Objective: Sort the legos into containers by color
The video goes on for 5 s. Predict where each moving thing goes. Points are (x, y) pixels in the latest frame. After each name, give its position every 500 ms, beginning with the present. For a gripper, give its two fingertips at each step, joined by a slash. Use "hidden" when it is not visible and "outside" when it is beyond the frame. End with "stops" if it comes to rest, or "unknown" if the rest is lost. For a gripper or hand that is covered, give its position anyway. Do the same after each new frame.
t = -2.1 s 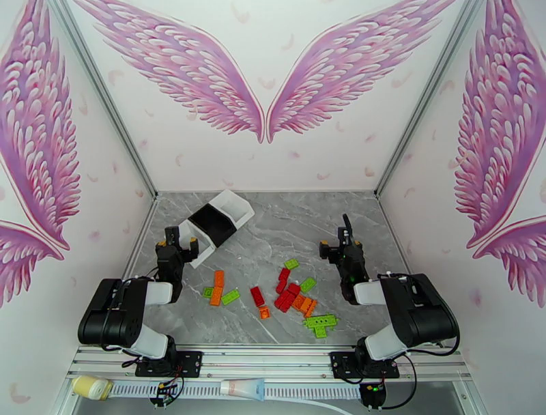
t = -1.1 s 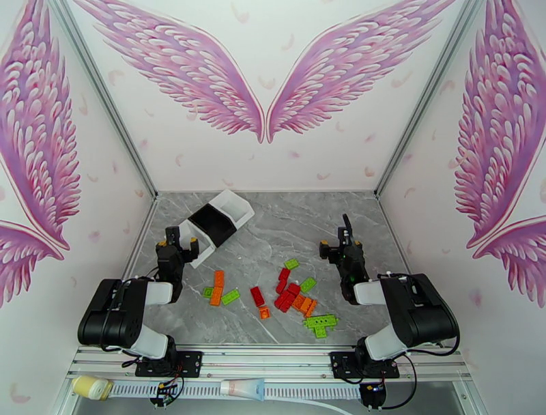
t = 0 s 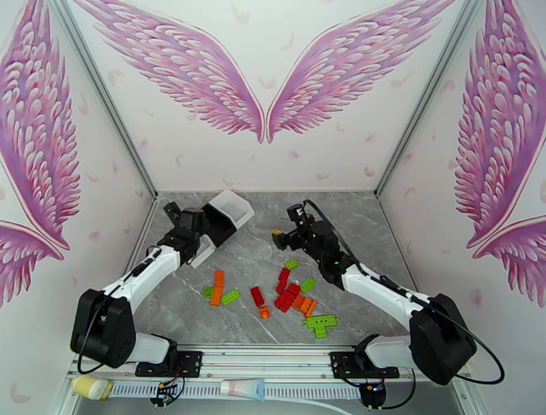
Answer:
white and black three-bin container: (212, 226) (212, 226) (214, 226) (219, 226) (237, 227) (254, 226) stops
left gripper: (176, 231)/(203, 218) (195, 227)/(218, 218) (201, 229)/(216, 222) (209, 230)/(216, 226) (224, 230)/(230, 229) (233, 227)/(244, 227) (218, 222)/(247, 224) (212, 232)/(244, 238) (209, 240)/(243, 250) (217, 241)/(250, 254) (220, 242)/(253, 255)
right gripper: (276, 231)/(308, 217) (263, 243)/(294, 227) (262, 240)/(294, 226) (263, 238)/(295, 226) (270, 238)/(303, 233) (278, 250)/(309, 244) (282, 252)/(309, 246) (283, 260)/(302, 254) (283, 264)/(296, 259) (284, 258)/(295, 254) (281, 232)/(291, 229)

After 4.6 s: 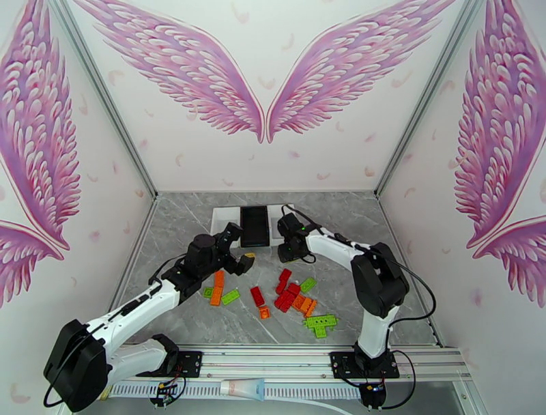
left gripper: (218, 242)/(252, 254) (221, 242)/(254, 255) (216, 250)/(247, 260) (210, 260)/(238, 265) (206, 269)/(231, 271) (209, 274)/(228, 274) (213, 274)/(224, 275) (215, 249)/(228, 250) (216, 224)/(231, 225) (215, 226)/(236, 231) (212, 235)/(242, 244)
right gripper: (284, 256)/(294, 253) (281, 226)/(291, 224) (276, 227)/(292, 223) (272, 236)/(294, 230) (267, 244)/(295, 235) (265, 246)/(292, 236) (262, 247)/(289, 237) (264, 244)/(292, 237) (266, 241)/(295, 237) (269, 249)/(296, 247) (273, 260)/(297, 260)

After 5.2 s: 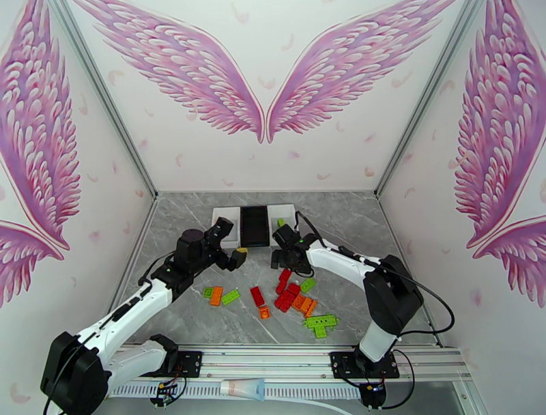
red lego brick: (285, 275) (285, 275) (285, 273) hidden hidden (253, 231) stops
left gripper: (211, 238)/(244, 249) (217, 246)/(248, 262) (221, 252)/(250, 272) (221, 253)/(251, 272) (221, 254)/(254, 271) (211, 255)/(247, 267) (212, 251)/(247, 266) (235, 245)/(263, 274) (242, 255)/(263, 289) (250, 258)/(270, 292) (254, 259)/(273, 294)
right gripper: (275, 264)/(298, 266) (278, 268)/(293, 270) (279, 269)/(290, 270) (270, 250)/(281, 249) (257, 230)/(267, 228) (249, 225)/(266, 223) (262, 230)/(287, 226) (296, 250)/(322, 251) (299, 268)/(322, 276) (295, 269)/(317, 280) (300, 276)/(318, 285)

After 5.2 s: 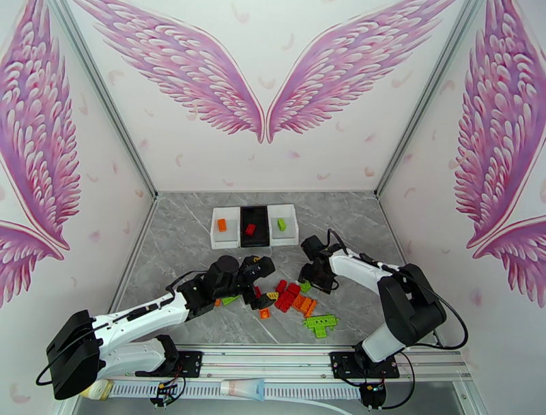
green lego brick: (307, 284) (307, 284) (304, 265) (290, 235) (284, 227) (284, 232) hidden (284, 232) stops
left gripper: (256, 260)/(275, 295) (256, 260)/(275, 295) (249, 257)/(271, 291) (241, 250)/(268, 279) (231, 248)/(261, 267) (218, 249)/(252, 258) (204, 274)/(236, 276) (205, 287)/(233, 288) (205, 293)/(227, 294) (204, 292)/(224, 291) (202, 292)/(221, 290)
right gripper: (302, 279)/(318, 288) (303, 278)/(314, 284) (300, 259)/(310, 263) (286, 229)/(296, 231) (279, 219)/(295, 219) (278, 222)/(303, 220) (273, 239)/(302, 230) (269, 243)/(297, 232) stops

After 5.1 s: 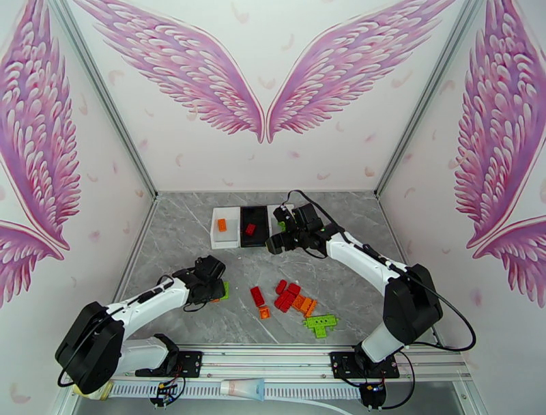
orange lego brick: (213, 293) hidden hidden hidden hidden hidden (229, 225) hidden (233, 229) stops
left gripper: (201, 292)/(220, 290) (203, 293)/(219, 291) (205, 293)/(217, 291) (206, 287)/(218, 286) (214, 261)/(226, 260) (222, 227)/(235, 227) (218, 223)/(238, 224) (212, 239)/(244, 244) (214, 259)/(247, 276) (225, 260)/(254, 284) (228, 258)/(257, 284)
right gripper: (270, 244)/(297, 233) (270, 245)/(297, 234) (269, 245)/(297, 234) (269, 246)/(296, 235) (270, 246)/(297, 235) (274, 247)/(302, 237) (276, 254)/(303, 242) (277, 272)/(297, 258) (275, 288)/(290, 274) (275, 292)/(286, 279) (274, 281)/(282, 272)

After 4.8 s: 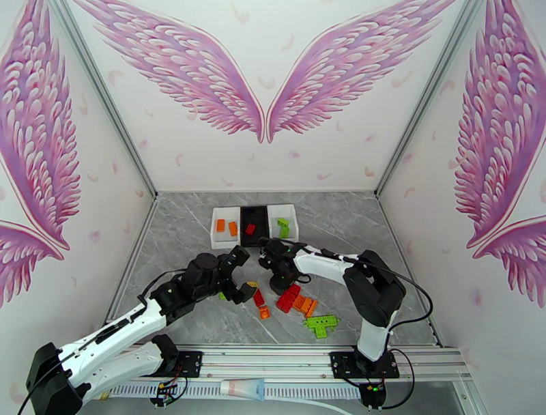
green lego brick: (224, 290) (224, 290) (224, 290) (224, 290) (224, 290) (224, 290) (224, 290) (224, 290) hidden hidden (277, 225)
left gripper: (226, 260)/(255, 284) (231, 256)/(259, 283) (229, 257)/(259, 282) (224, 254)/(255, 275) (207, 271)/(242, 274) (208, 280)/(236, 280) (214, 288)/(233, 288) (220, 289)/(233, 289) (232, 274)/(243, 274) (262, 233)/(274, 235) (270, 217)/(286, 219)
right gripper: (276, 289)/(284, 279) (271, 271)/(279, 262) (259, 237)/(267, 231) (249, 231)/(267, 221) (258, 236)/(281, 226) (261, 240)/(285, 230) (262, 243)/(287, 233) (266, 243)/(293, 235) (277, 238)/(307, 235) (294, 237)/(325, 238) (305, 238)/(336, 241)

